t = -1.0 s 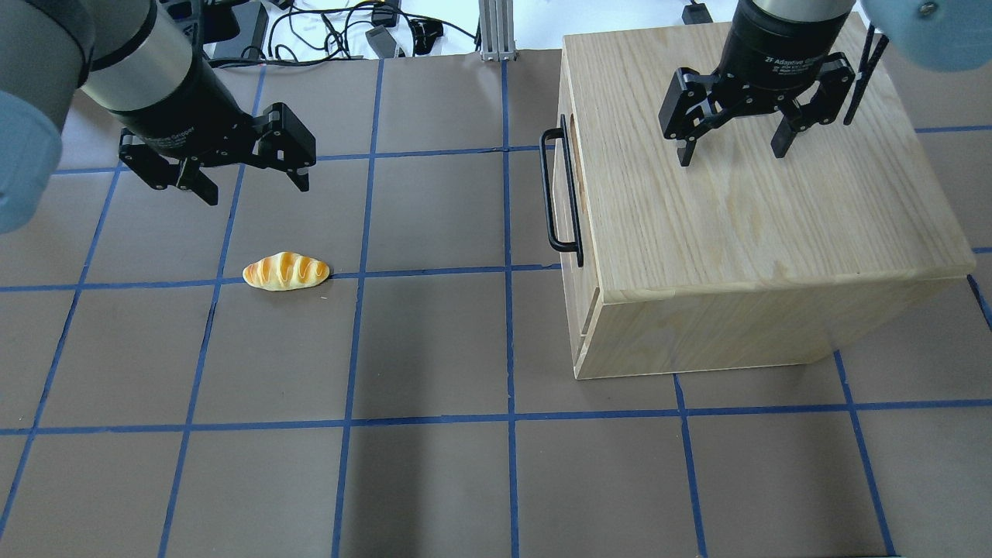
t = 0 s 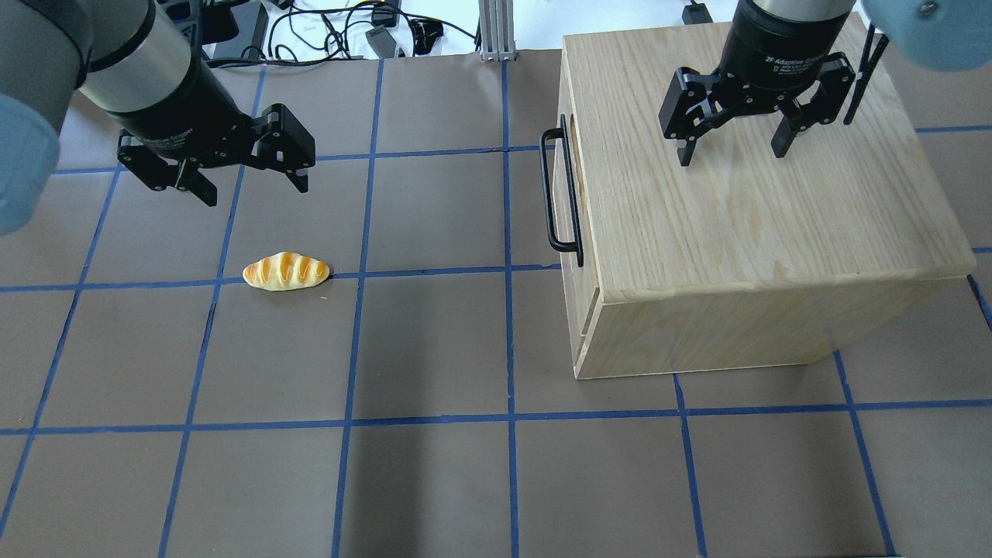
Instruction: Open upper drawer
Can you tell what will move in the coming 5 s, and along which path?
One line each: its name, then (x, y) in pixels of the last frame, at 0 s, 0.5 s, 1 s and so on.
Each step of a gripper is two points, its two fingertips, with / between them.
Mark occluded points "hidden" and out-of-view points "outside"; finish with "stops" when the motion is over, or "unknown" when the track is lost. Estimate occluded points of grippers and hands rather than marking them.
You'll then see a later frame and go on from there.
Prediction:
wooden drawer with black handle: (657, 194) (657, 194) (657, 194) (657, 194) (657, 194) (657, 194) (657, 194) (648, 194) (618, 196) (566, 199) (515, 201)
left gripper: (212, 203)/(304, 191) (233, 206)/(324, 193) (314, 202)/(400, 195) (410, 186)/(489, 173) (466, 190)/(544, 173) (485, 193)/(559, 176) (490, 196)/(563, 180) (480, 206)/(551, 192) (448, 217)/(518, 205) (394, 214)/(463, 200) (340, 210)/(408, 195)

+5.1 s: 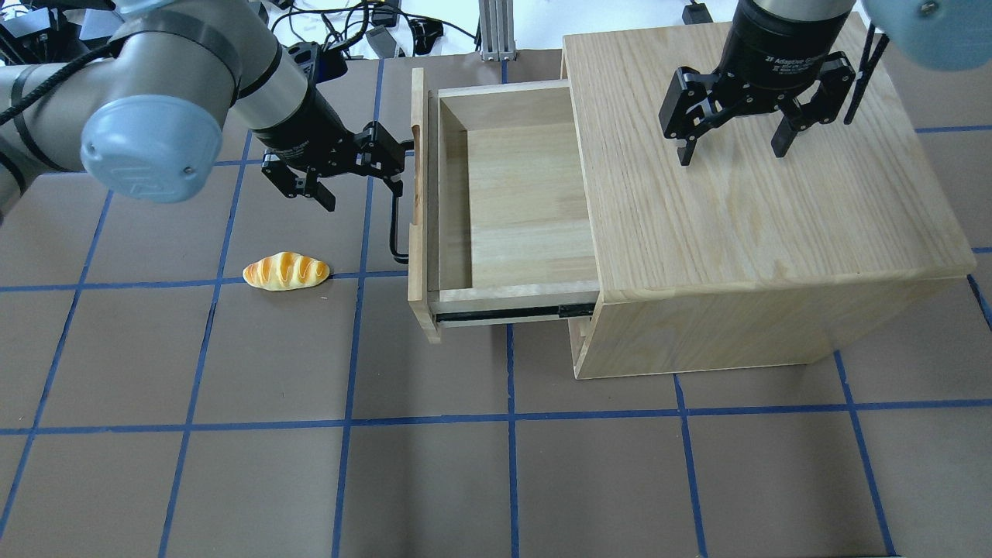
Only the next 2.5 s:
left gripper: (332, 209)/(400, 194) (287, 198)/(361, 185) (242, 188)/(323, 176) (198, 177)/(284, 168) stops

